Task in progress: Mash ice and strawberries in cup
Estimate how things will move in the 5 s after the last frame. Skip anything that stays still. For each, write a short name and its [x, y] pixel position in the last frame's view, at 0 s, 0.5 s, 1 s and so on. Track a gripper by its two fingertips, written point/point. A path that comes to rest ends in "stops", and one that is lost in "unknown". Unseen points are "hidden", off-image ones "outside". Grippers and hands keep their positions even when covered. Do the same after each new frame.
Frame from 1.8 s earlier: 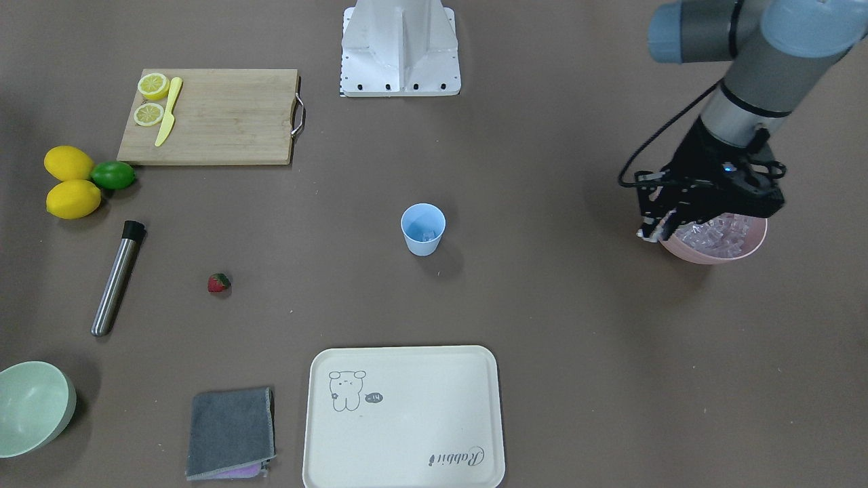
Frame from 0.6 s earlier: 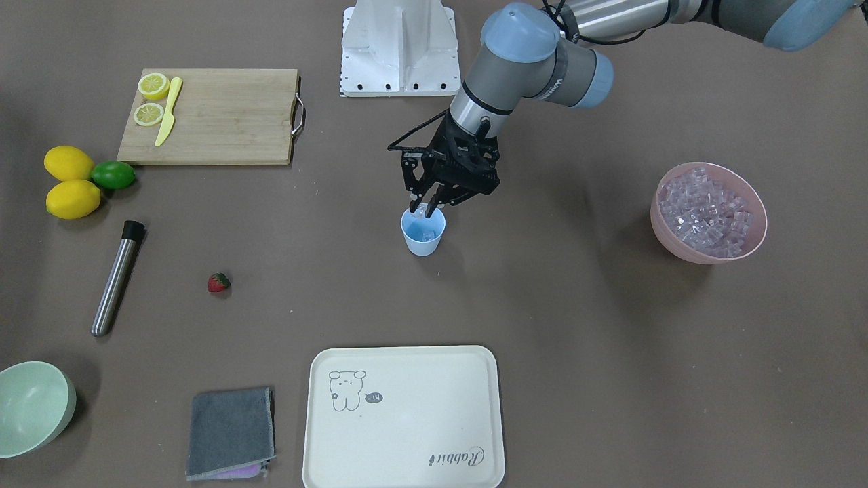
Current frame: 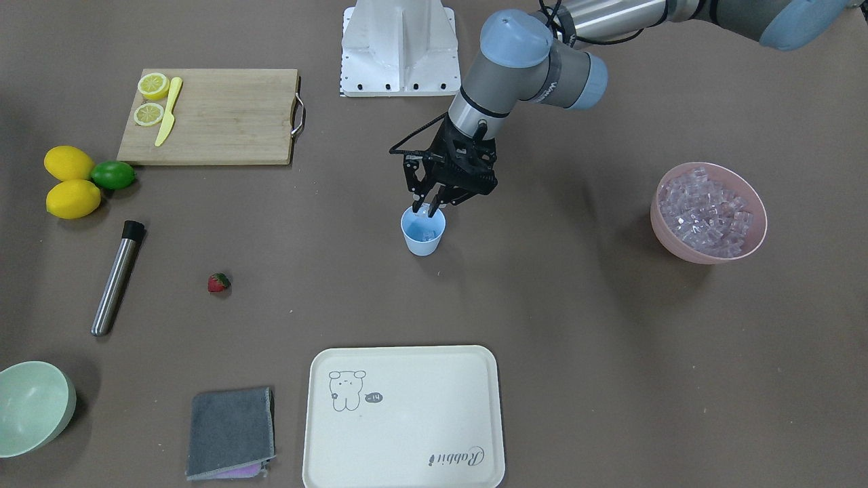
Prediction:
clear ice cube: [423, 210] [422, 218] [420, 226] stops
robot's left gripper: [427, 214]/[415, 210] [438, 220]/[415, 213] [491, 230]/[440, 216] [655, 220]/[599, 201] [767, 190]/[711, 177] [778, 179]/[732, 182] [764, 189]/[720, 192] [753, 187]/[711, 192] [735, 184]/[695, 191] [723, 186]/[693, 192] [722, 187]/[694, 193]

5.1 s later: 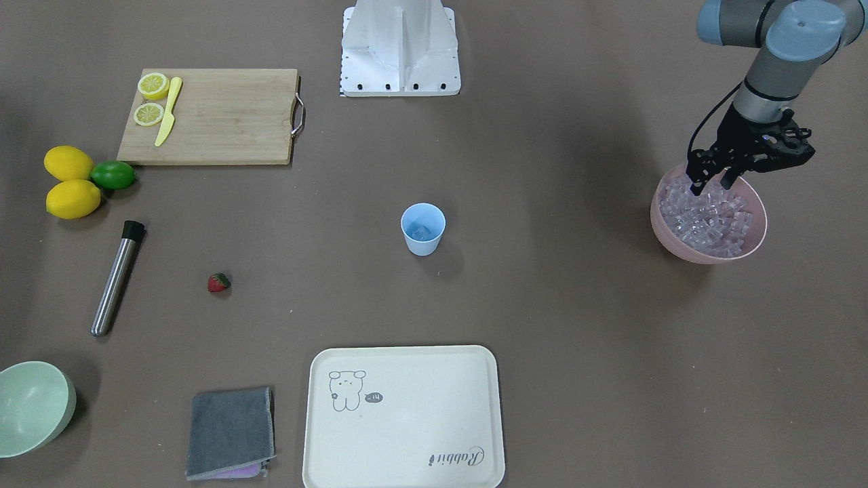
clear ice cube: [705, 190] [705, 190] [705, 190] [705, 190] [726, 199] [705, 212] [590, 231] [476, 222] [445, 221] [432, 224] [419, 226]
robot's left gripper: [722, 188]/[694, 193] [719, 188]/[692, 193] [715, 188]/[691, 193] [709, 190]/[696, 193] [715, 193]/[702, 195] [748, 216]/[733, 218] [644, 237]/[628, 238] [477, 223]/[461, 224] [430, 203]/[415, 202] [429, 207]/[414, 207] [445, 209]/[402, 209]

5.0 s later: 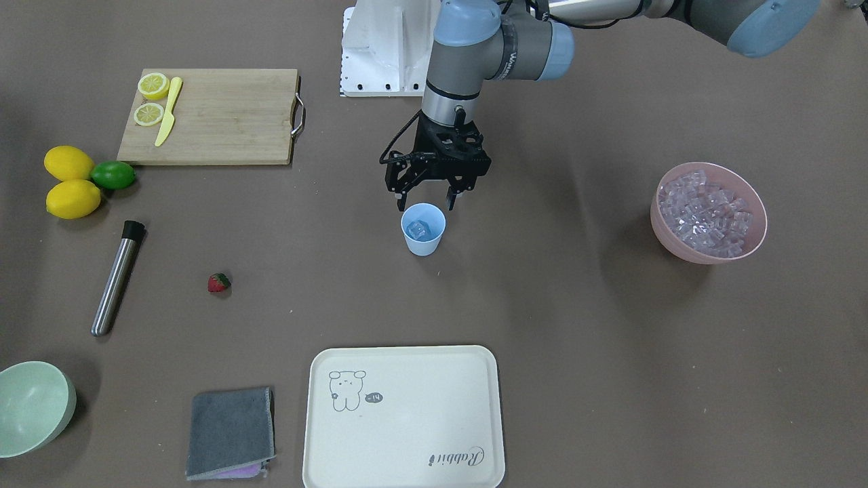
red strawberry: [218, 282] [218, 282] [218, 282] [218, 282] [218, 282] [218, 282] [218, 282] [222, 284] [226, 288] [298, 257] [390, 215]
robot's left gripper: [443, 209]/[403, 210] [471, 212]/[419, 213] [617, 235]/[556, 233] [825, 240]/[754, 229] outside/[847, 249] outside/[866, 252] outside/[867, 254] outside outside outside outside
robot's right gripper: outside outside [1, 267]/outside [151, 266]/[92, 273] [213, 255]/[160, 263] [236, 265]/[185, 273] [245, 279]/[195, 287] [234, 284]/[208, 287] [228, 292]/[209, 295] [309, 256]/[289, 260] [405, 218]/[386, 224]

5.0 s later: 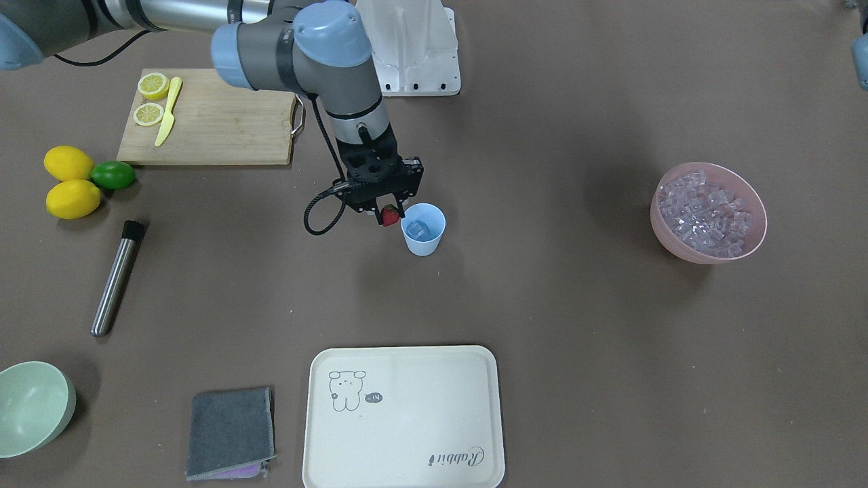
red strawberry: [389, 214] [402, 223] [414, 231] [423, 237] stops
robot's right gripper: [401, 218]/[382, 224] [435, 227]/[417, 232] [434, 227]/[412, 233] [444, 216]/[394, 228] [328, 254]/[269, 260] [135, 281]/[73, 278] [103, 313]/[46, 307] [115, 319]/[60, 315] [139, 310]/[85, 308] [136, 306]/[83, 304] [129, 305]/[79, 302]

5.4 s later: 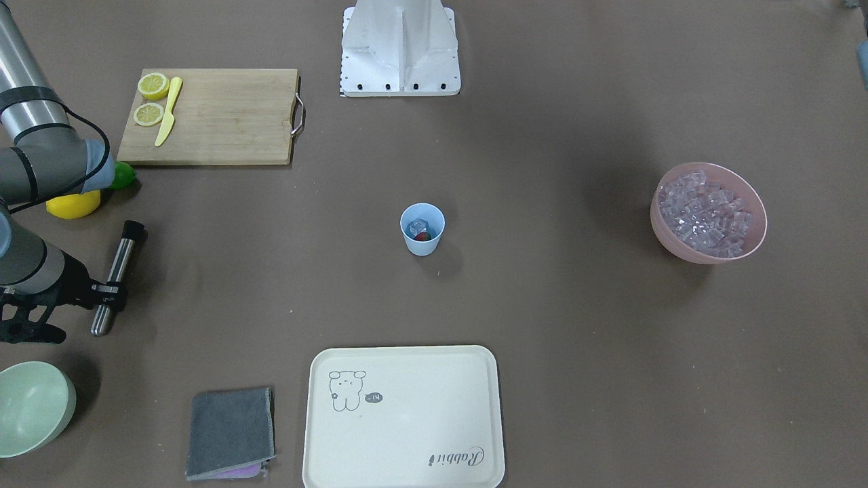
steel muddler with black tip: [118, 278] [120, 284] [126, 286] [176, 267] [268, 229] [357, 192] [379, 186] [400, 180] [422, 174] [424, 188] [427, 203]
robot's right gripper: [123, 306]/[90, 305] [124, 314]/[108, 313] [112, 325]/[94, 326] [169, 292]/[150, 300] [291, 231]/[276, 245] [368, 192]/[355, 207] [417, 177]/[405, 192] [410, 190]/[395, 204] [437, 173]/[421, 185] [443, 180]/[428, 190] [459, 197]/[444, 207]

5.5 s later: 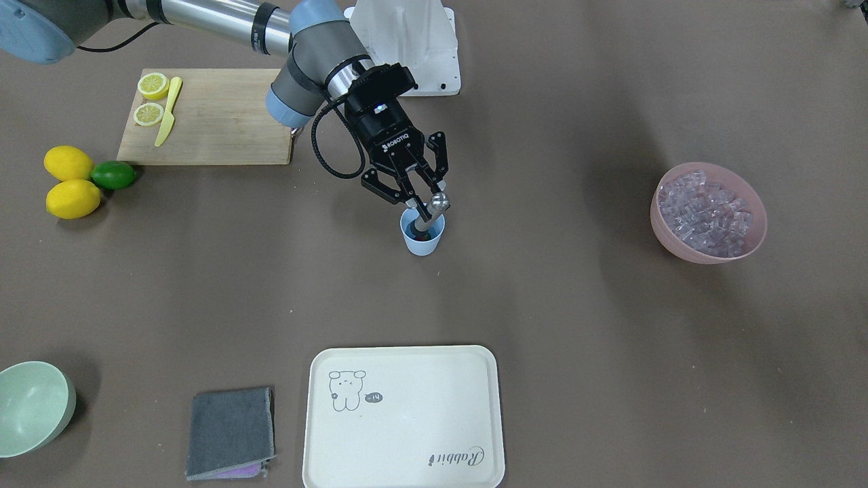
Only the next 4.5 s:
steel muddler with black tip: [430, 218] [429, 218] [428, 217] [440, 206] [449, 198] [437, 208] [425, 218] stops
robot's right gripper: [448, 215]/[433, 224] [443, 217]/[429, 226] [446, 217]/[431, 225] [466, 198]/[451, 208] [468, 197]/[453, 207] [456, 205]/[440, 215] [442, 218]/[427, 227] [443, 220]/[428, 228] [446, 219]/[429, 228] [450, 209]/[431, 220]

